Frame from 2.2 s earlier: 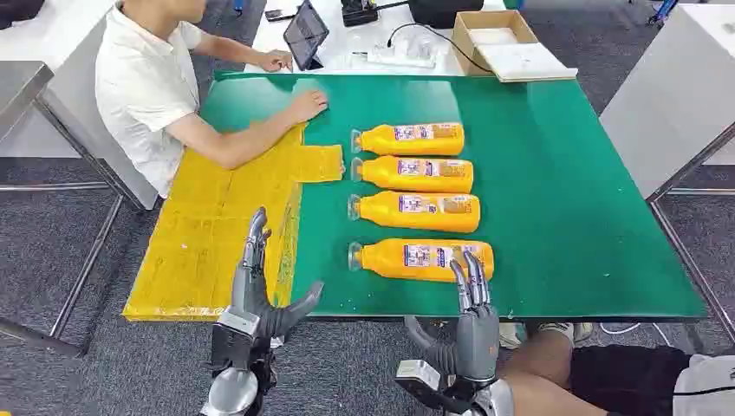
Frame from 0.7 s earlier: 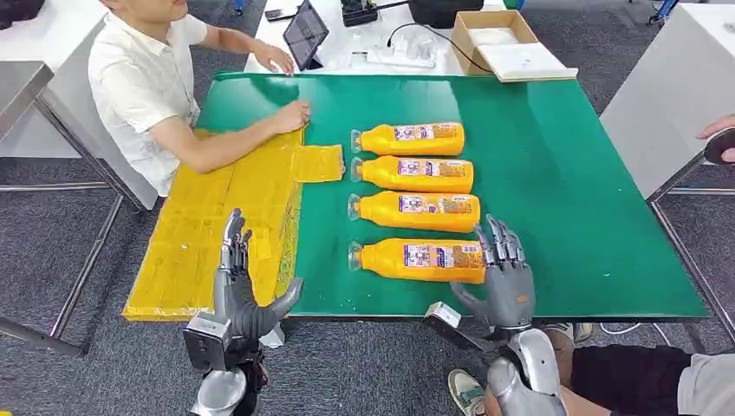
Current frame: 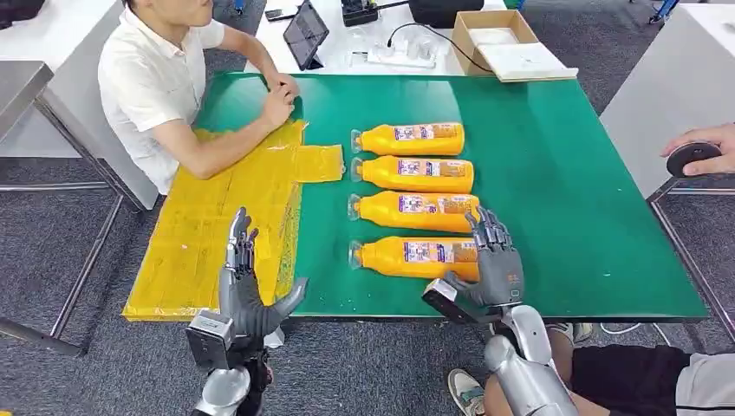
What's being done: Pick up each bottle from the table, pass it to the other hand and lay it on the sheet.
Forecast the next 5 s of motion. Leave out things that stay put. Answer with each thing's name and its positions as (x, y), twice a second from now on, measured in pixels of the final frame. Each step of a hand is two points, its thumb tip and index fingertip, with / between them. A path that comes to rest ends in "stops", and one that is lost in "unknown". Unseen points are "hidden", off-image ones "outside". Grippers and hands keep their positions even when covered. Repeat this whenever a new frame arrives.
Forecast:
orange detergent bottle: (424, 257) (424, 257) (423, 252) (421, 245) (420, 245) (403, 240) (395, 223) (354, 238) (312, 260) (303, 267) (302, 270)
black and white handheld scanner: (694, 160) (682, 165) (674, 176) (669, 187) (686, 179) hidden hidden hidden hidden hidden hidden
left robot hand: (305, 278)/(243, 208) (310, 279)/(248, 207) (314, 279)/(254, 205) (317, 278)/(258, 203) (317, 276)/(258, 202) (301, 270)/(240, 206) (292, 274)/(236, 217) (307, 284)/(260, 221) (317, 283)/(278, 217) (320, 280)/(287, 221) (324, 280)/(296, 229)
right robot hand: (446, 275)/(469, 214) (444, 280)/(463, 223) (441, 278)/(454, 224) (437, 270)/(445, 222) (436, 269)/(441, 225) (424, 268)/(432, 223) (414, 258)/(433, 208) (378, 273)/(393, 217) (344, 294)/(350, 236) (333, 305)/(336, 242) (326, 314)/(328, 242)
human hand of person in white shirt on the left: (279, 87)/(289, 90) (278, 87)/(289, 88) (278, 87)/(288, 88) (278, 87)/(288, 88) (278, 87)/(287, 88) (275, 85)/(285, 85) (271, 82)/(283, 80) stops
second person's hand: (685, 170)/(663, 154) (673, 178)/(654, 161) (665, 189)/(650, 169) (661, 200)/(649, 177) (680, 188)/(663, 172) outside outside outside outside outside outside

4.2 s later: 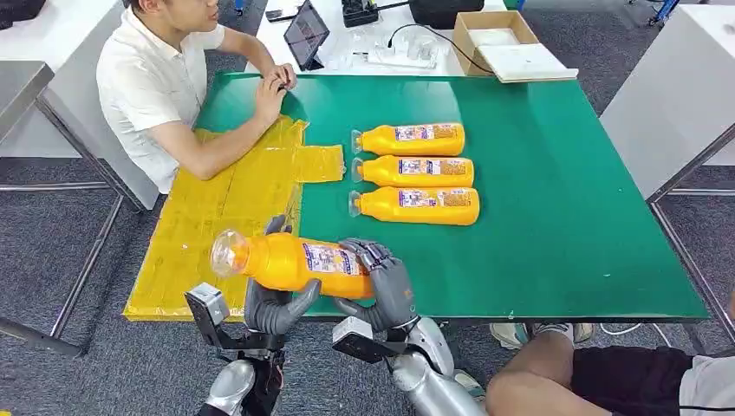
orange detergent bottle: (303, 265) (303, 269) (302, 272) (293, 260) (270, 228) (271, 211) (274, 222) (276, 240) (282, 252) stops
orange detergent bottle: (417, 206) (417, 206) (417, 206) (417, 206) (417, 206) (417, 206) (417, 206) (417, 206) (417, 206) (417, 206) (441, 229)
black and white handheld scanner: hidden hidden hidden hidden (634, 299) (604, 313) (606, 322) (650, 324) (696, 326) hidden hidden
left robot hand: (317, 280)/(281, 216) (321, 280)/(291, 224) (326, 280)/(300, 232) (318, 270)/(295, 225) (293, 245)/(268, 196) (283, 233)/(269, 184) (281, 241)/(275, 200) (284, 257)/(286, 218) (296, 269)/(302, 224) (305, 260)/(298, 203) (268, 214)/(213, 156)
right robot hand: (336, 300)/(341, 241) (330, 309)/(333, 242) (323, 318)/(325, 242) (328, 325)/(333, 245) (350, 330)/(365, 251) (358, 330)/(379, 252) (357, 332)/(377, 257) (360, 333)/(379, 262) (362, 335)/(380, 265) (366, 335)/(381, 268) (360, 339)/(374, 268)
human hand of person in white shirt on the left: (265, 79)/(278, 76) (266, 80)/(278, 77) (266, 80)/(279, 78) (266, 80)/(279, 78) (266, 80)/(278, 79) (266, 80)/(278, 79) (268, 83)/(280, 82) (271, 84)/(284, 84) (289, 98)/(300, 100) (351, 158)/(360, 169) (381, 219)/(393, 228)
second person's hand: outside outside outside outside (663, 301)/(599, 299) (631, 312)/(574, 314) (629, 319)/(576, 320) (676, 318)/(611, 317) (724, 324)/(654, 319) (726, 306)/(674, 331) outside

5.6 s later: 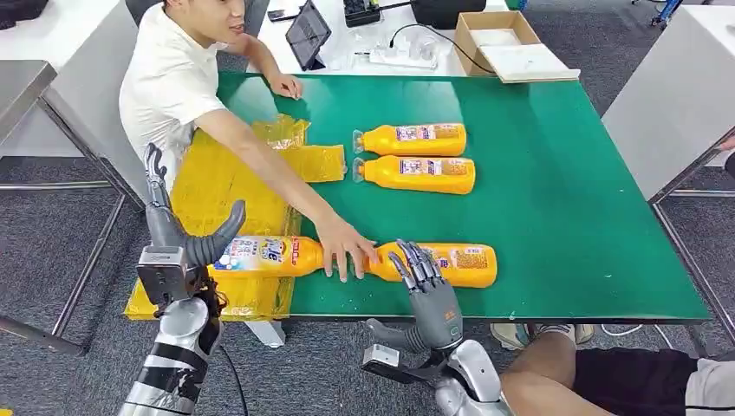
orange detergent bottle: (270, 256) (260, 175) (261, 127) (262, 111) stops
orange detergent bottle: (427, 264) (426, 263) (427, 260) (427, 256) (426, 252) (424, 249) (418, 249) (408, 247) (377, 252) (346, 257) (324, 261)
black and white handheld scanner: (732, 164) (725, 152) (710, 162) (690, 175) (681, 185) (701, 174) (732, 153) hidden hidden hidden hidden
left robot hand: (241, 202)/(153, 144) (240, 209)/(146, 149) (250, 216)/(157, 153) (260, 220)/(169, 154) (265, 219)/(177, 152) (268, 217)/(182, 149) (263, 224)/(179, 162) (250, 241)/(173, 192) (282, 269)/(217, 216) (313, 297)/(260, 241) (324, 303)/(283, 248)
right robot hand: (369, 323)/(390, 253) (417, 293)/(428, 230) (449, 285)/(455, 224) (457, 282)/(464, 221) (453, 278)/(461, 222) (452, 274)/(458, 228) (450, 279)/(454, 232) (442, 288)/(449, 239) (415, 291)/(423, 238) (388, 293)/(396, 236) (364, 299)/(373, 238)
human hand of person in white shirt on the left: (365, 242)/(379, 257) (323, 167)/(342, 180) (312, 117)/(332, 126) (311, 119)/(325, 125) (311, 133)/(322, 138) stops
second person's hand: (733, 169)/(719, 146) (724, 160)/(706, 139) (705, 172)/(684, 154) (683, 185)/(667, 166) (673, 195)/(660, 175) (696, 186)/(680, 166) (730, 169)/(712, 147) outside outside outside outside

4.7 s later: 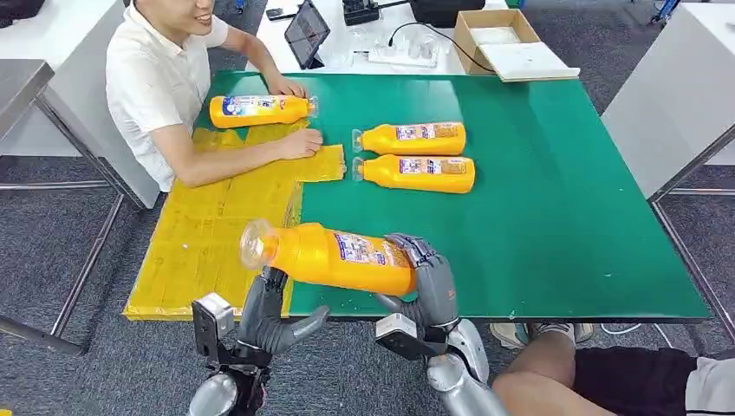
orange detergent bottle: (334, 259) (317, 263) (299, 267) (281, 271) (276, 263) (253, 240) (247, 226) (251, 229) (255, 235) (261, 238) (261, 238)
black and white handheld scanner: hidden hidden hidden hidden hidden (675, 383) (649, 372) (643, 366) hidden hidden hidden
left robot hand: (326, 308)/(278, 251) (323, 300)/(286, 247) (319, 291)/(295, 243) (316, 283)/(303, 239) (314, 276)/(290, 233) (279, 256)/(265, 211) (264, 244)/(261, 199) (268, 247)/(267, 204) (281, 256)/(282, 205) (294, 257)/(293, 192) (287, 216)/(249, 152)
right robot hand: (377, 294)/(386, 236) (355, 301)/(364, 240) (333, 309)/(342, 245) (311, 316)/(320, 249) (307, 347)/(311, 257) (313, 360)/(314, 269) (319, 359)/(319, 271) (325, 350)/(327, 267) (334, 344)/(339, 263) (340, 340)/(348, 261) (336, 343)/(345, 268)
human hand of person in white shirt on the left: (311, 130)/(322, 136) (311, 130)/(322, 136) (311, 130)/(322, 136) (311, 130)/(323, 136) (311, 130)/(322, 136) (311, 130)/(322, 136) (311, 130)/(322, 136) (311, 130)/(322, 136) (310, 129)/(321, 135) (316, 131)/(326, 138) (351, 147)/(360, 160)
second person's hand: outside outside outside outside outside (681, 362)/(637, 385) (654, 352)/(613, 375) (652, 345)/(602, 364) (692, 341)/(646, 361) (730, 338)/(701, 361) outside

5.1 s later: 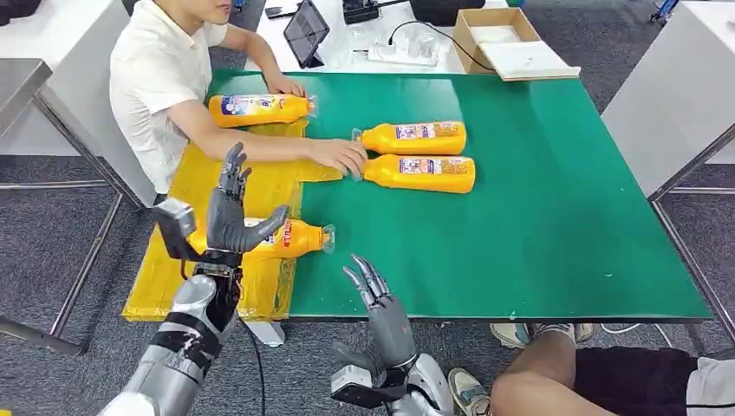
orange detergent bottle: (261, 238) (261, 238) (261, 238) (261, 216) (262, 181) (263, 145) (263, 131) stops
orange detergent bottle: (415, 175) (418, 210) (421, 246) (422, 257) (421, 254) (421, 250) (420, 247) (419, 247) (415, 241) (408, 220) (385, 208)
black and white handheld scanner: hidden hidden (687, 151) (676, 159) (659, 174) (642, 188) (642, 184) (662, 166) (681, 153) hidden hidden
left robot hand: (286, 208)/(240, 144) (281, 231)/(228, 162) (276, 255)/(216, 181) (277, 263)/(215, 186) (282, 260)/(222, 183) (286, 257)/(229, 180) (290, 257)/(235, 178) (281, 252)/(223, 181) (275, 255)/(217, 194) (300, 281)/(257, 213) (321, 299)/(293, 224)
right robot hand: (335, 344)/(345, 269) (384, 319)/(395, 250) (433, 294)/(445, 232) (452, 282)/(464, 224) (452, 278)/(463, 225) (452, 275)/(462, 225) (452, 272)/(462, 225) (453, 273)/(463, 227) (448, 273)/(462, 226) (432, 260)/(457, 214) (405, 253)/(436, 206)
human hand of person in white shirt on the left: (358, 151)/(366, 164) (332, 181)/(342, 200) (305, 212)/(318, 235) (297, 214)/(310, 235) (301, 196)/(313, 212) (305, 178)/(317, 189) (307, 171)/(318, 179) stops
second person's hand: outside outside (678, 162)/(657, 142) (668, 171)/(649, 152) (652, 186)/(636, 167) (637, 201)/(622, 182) (635, 194)/(620, 180) (655, 168)/(636, 160) (688, 163)/(665, 165) (712, 203)/(693, 223) (731, 251)/(717, 283)

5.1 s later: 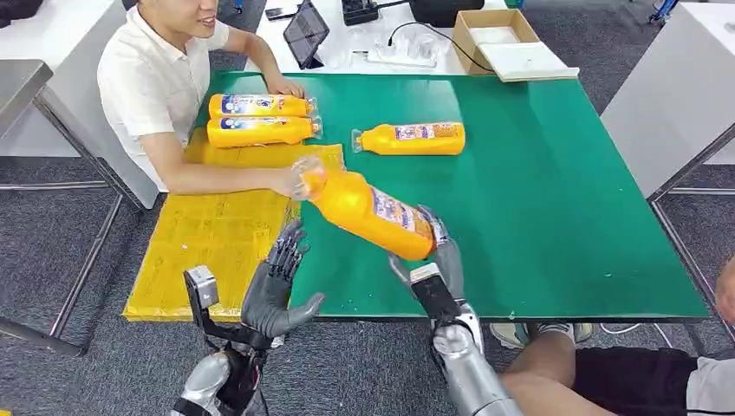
orange detergent bottle: (367, 213) (321, 233) (291, 247) (283, 247) (272, 240) (262, 234) (257, 231) (257, 232) (257, 233) (248, 236) (233, 239)
black and white handheld scanner: hidden hidden hidden hidden hidden (730, 305) (703, 313) (658, 328) (613, 343) (599, 344) (607, 335)
left robot hand: (322, 295)/(297, 221) (319, 278)/(297, 203) (317, 266)/(294, 192) (311, 262)/(282, 192) (300, 256)/(264, 195) (288, 250)/(246, 199) (282, 248)/(248, 201) (279, 250)/(263, 202) (277, 251)/(278, 203) (270, 253)/(274, 206) (261, 255)/(259, 212)
right robot hand: (390, 257)/(419, 207) (355, 278)/(378, 222) (332, 292)/(351, 233) (330, 297)/(346, 238) (330, 301)/(342, 244) (330, 305)/(337, 250) (328, 304)/(331, 250) (325, 299)/(324, 244) (322, 295)/(316, 239) (327, 306)/(318, 247) (339, 328)/(325, 265)
second person's hand: (732, 267)/(718, 298) (730, 298)/(714, 326) (729, 319)/(714, 345) (729, 316)/(717, 341) (729, 296)/(714, 326) (728, 277)/(711, 312) (703, 280)/(681, 314) (661, 299)/(632, 329) (620, 318)/(583, 344) (611, 322)/(567, 345) (623, 317)/(571, 337)

